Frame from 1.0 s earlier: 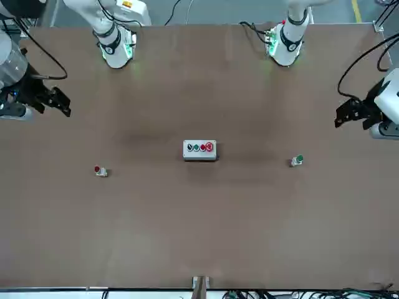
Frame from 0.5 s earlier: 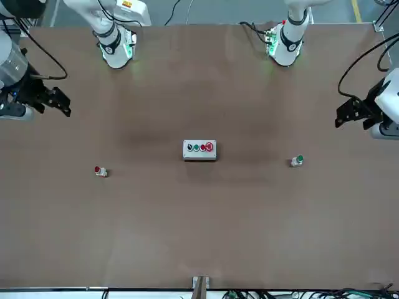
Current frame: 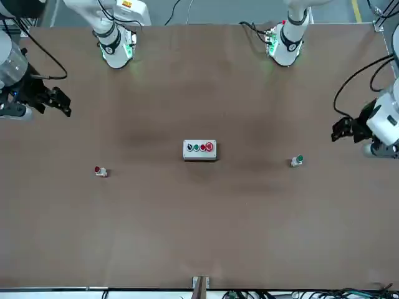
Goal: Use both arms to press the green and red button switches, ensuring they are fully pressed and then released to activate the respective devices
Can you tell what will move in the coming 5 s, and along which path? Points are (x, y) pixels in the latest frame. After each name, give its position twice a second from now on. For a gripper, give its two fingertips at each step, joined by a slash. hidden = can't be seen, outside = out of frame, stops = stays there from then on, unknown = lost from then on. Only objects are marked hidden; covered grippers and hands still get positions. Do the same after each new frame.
left gripper: (69, 116)/(70, 111) (68, 124)/(70, 119) (67, 132)/(69, 127) (68, 143)/(70, 138) (77, 164)/(78, 159) (82, 177)/(83, 173) (86, 179)/(87, 175) (90, 178)/(91, 174) (94, 177)/(95, 173) (96, 175)/(97, 171) (97, 174)/(99, 171)
right gripper: (332, 141)/(332, 136) (324, 148)/(323, 143) (315, 155)/(314, 151) (307, 161)/(306, 157) (300, 160)/(299, 156) stops

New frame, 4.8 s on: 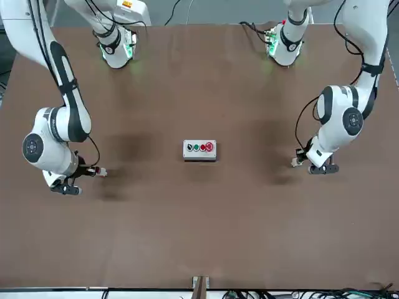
left gripper: (97, 174)/(99, 171) (98, 174)/(99, 171) (99, 174)/(100, 171) (99, 174)/(100, 171) (98, 175)/(99, 171) (96, 175)/(96, 172) (94, 176)/(94, 173) (91, 176)/(92, 172) (85, 168)/(86, 164) (74, 150)/(76, 146) (71, 139)/(72, 134)
right gripper: (298, 162)/(297, 158) (298, 162)/(297, 158) (298, 162)/(297, 158) (298, 162)/(297, 158) (298, 162)/(297, 158) (298, 162)/(297, 158) (299, 161)/(298, 157) (306, 160)/(305, 156) (320, 156)/(318, 151) (336, 145)/(335, 140) (342, 136)/(341, 131)

